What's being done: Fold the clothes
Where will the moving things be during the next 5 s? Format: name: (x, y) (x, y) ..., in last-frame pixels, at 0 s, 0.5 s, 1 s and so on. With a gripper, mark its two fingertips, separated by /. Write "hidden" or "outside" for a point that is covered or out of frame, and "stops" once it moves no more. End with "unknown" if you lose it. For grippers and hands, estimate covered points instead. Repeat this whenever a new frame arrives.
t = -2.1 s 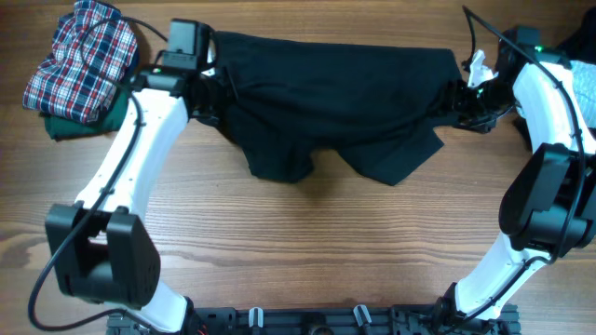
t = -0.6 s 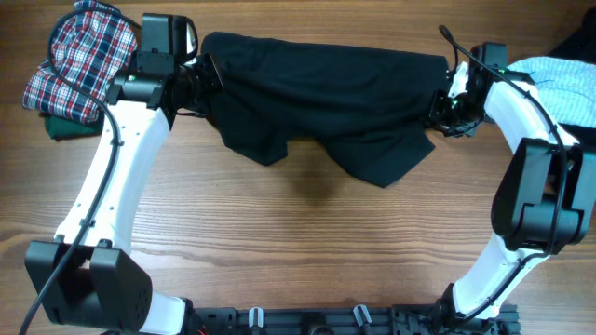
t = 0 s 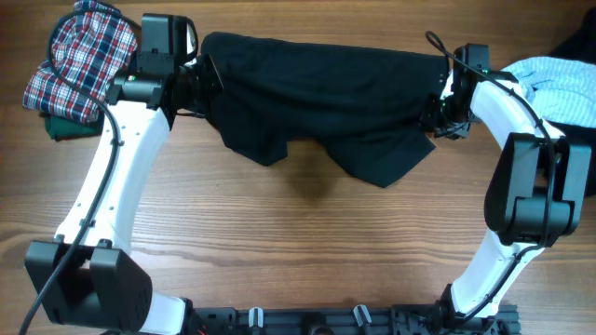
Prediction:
black t-shirt: (324, 100) (324, 100) (324, 100) (326, 93) (330, 70) (336, 57) (333, 65) (329, 61) (331, 36) (316, 60) (299, 97)
robot's left gripper: (210, 78)/(210, 78) (209, 78)/(210, 78) (209, 78)/(209, 78) (192, 74)/(192, 74) (179, 35)/(179, 35) outside (133, 9)/(133, 9) outside outside (181, 50)/(181, 50) (182, 96)/(184, 95)
robot's right gripper: (421, 123)/(436, 129) (420, 124)/(434, 130) (420, 130)/(421, 130) (454, 85)/(454, 85) (480, 45)/(480, 45) outside outside outside outside (484, 41)/(484, 41) (470, 82)/(470, 82)

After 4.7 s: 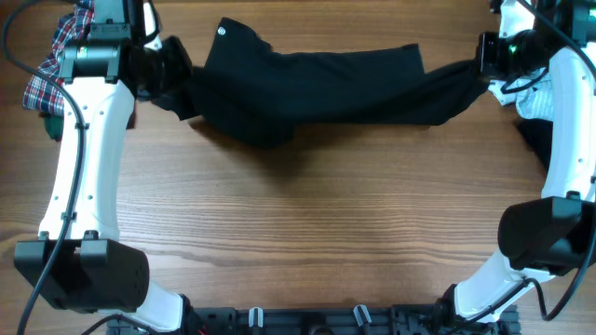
black t-shirt: (302, 88) (298, 103) (304, 108) (304, 108) (304, 108) (304, 108) (304, 108) (304, 108) (304, 108) (304, 107) (306, 113)
robot's left gripper: (184, 76)/(184, 76) (175, 101)/(189, 94) (172, 106)/(191, 96) (205, 122)/(219, 117) (234, 162)/(252, 160) (271, 170)/(288, 173) (276, 161)/(292, 169) (273, 171)/(285, 179) (270, 170)/(277, 175) (263, 160)/(263, 160) (259, 168)/(259, 168)
robot's right gripper: (473, 69)/(473, 69) (468, 89)/(468, 89) (451, 97)/(474, 100) (438, 86)/(458, 89) (452, 74)/(479, 80) (456, 60)/(499, 71) stops

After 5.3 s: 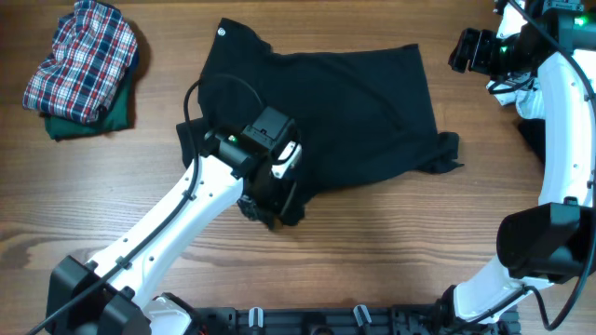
black t-shirt: (308, 119) (312, 141) stops
robot's left gripper: (274, 202)/(274, 202) (265, 230)/(290, 237) (269, 184)/(311, 194) (220, 121)/(263, 114) (215, 122)/(258, 114) (217, 125)/(259, 118) (217, 123)/(260, 116) stops
robot's right gripper: (452, 60)/(496, 73) (451, 60)/(497, 73) (449, 69)/(496, 83) (437, 118)/(474, 144) (438, 152)/(455, 167) (444, 165)/(445, 166) (457, 180)/(458, 180) (438, 192)/(457, 204) (413, 123)/(423, 127) (428, 59)/(440, 61) (413, 59)/(413, 59)

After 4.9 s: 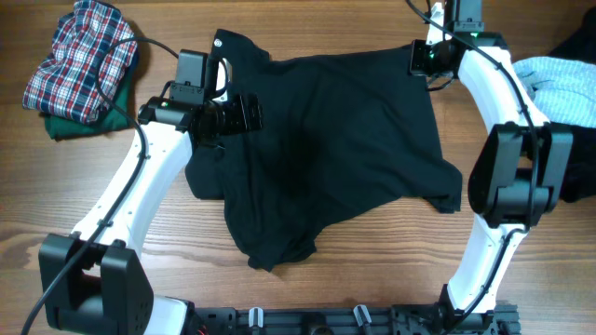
robot's left gripper: (218, 119)/(260, 112) (219, 122)/(261, 115) (219, 123)/(261, 115) (219, 123)/(261, 115) (219, 123)/(261, 115) (219, 122)/(261, 115) (220, 113)/(261, 107) (243, 83)/(243, 83) (242, 103)/(242, 103) (232, 103)/(232, 103) (222, 81)/(222, 81)
robot's right gripper: (415, 62)/(415, 62) (390, 67)/(390, 67) (385, 67)/(385, 67) (390, 61)/(391, 61) (417, 59)/(418, 59) (424, 60)/(424, 60) (418, 58)/(442, 61) (403, 35)/(436, 38) (391, 30)/(422, 33) (391, 33)/(422, 37) (389, 37)/(419, 43)

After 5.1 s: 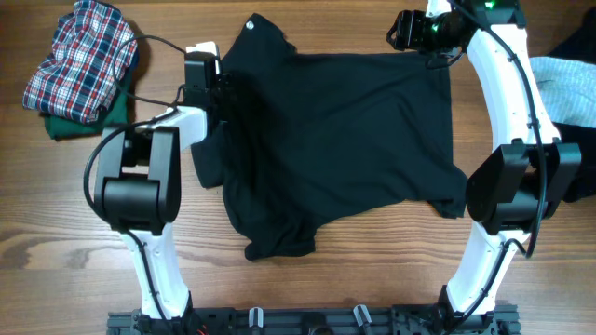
black t-shirt: (324, 139) (324, 139) (322, 139) (322, 139) (322, 139) (314, 133) (301, 125) stops
robot's left gripper: (221, 77)/(222, 77) (212, 61)/(213, 61) (212, 84)/(212, 84) (213, 111)/(213, 111) (220, 117)/(220, 117) (219, 95)/(219, 95) (193, 83)/(193, 83) (187, 96)/(187, 96) (201, 115)/(201, 115) (211, 122)/(217, 121) (224, 150)/(240, 148)
robot's right gripper: (389, 38)/(419, 44) (389, 42)/(419, 48) (388, 42)/(420, 48) (388, 42)/(420, 48) (388, 43)/(420, 50) (388, 45)/(420, 51) (387, 43)/(419, 49) (385, 47)/(422, 54) (398, 74)/(432, 83) (404, 95)/(444, 102) (392, 156)/(430, 164)

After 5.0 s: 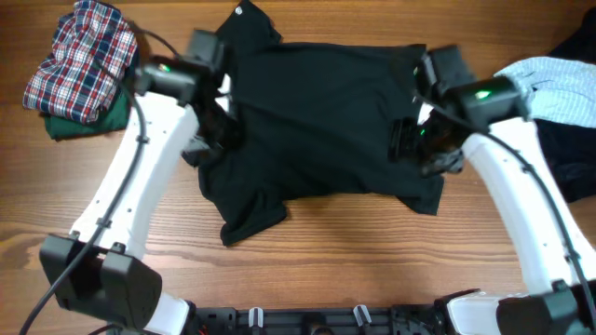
robot's left gripper: (224, 150)/(240, 148) (241, 191)/(250, 188) (236, 215)/(241, 213) (218, 224)/(235, 215) (219, 220)/(232, 212) (225, 220)/(225, 219) (221, 225)/(221, 225) (196, 217)/(196, 217) (200, 219)/(220, 205) (215, 217)/(228, 209) (225, 220)/(239, 213)
robot's right gripper: (392, 156)/(430, 164) (386, 160)/(410, 169) (406, 146)/(433, 160) (398, 138)/(428, 151) stops

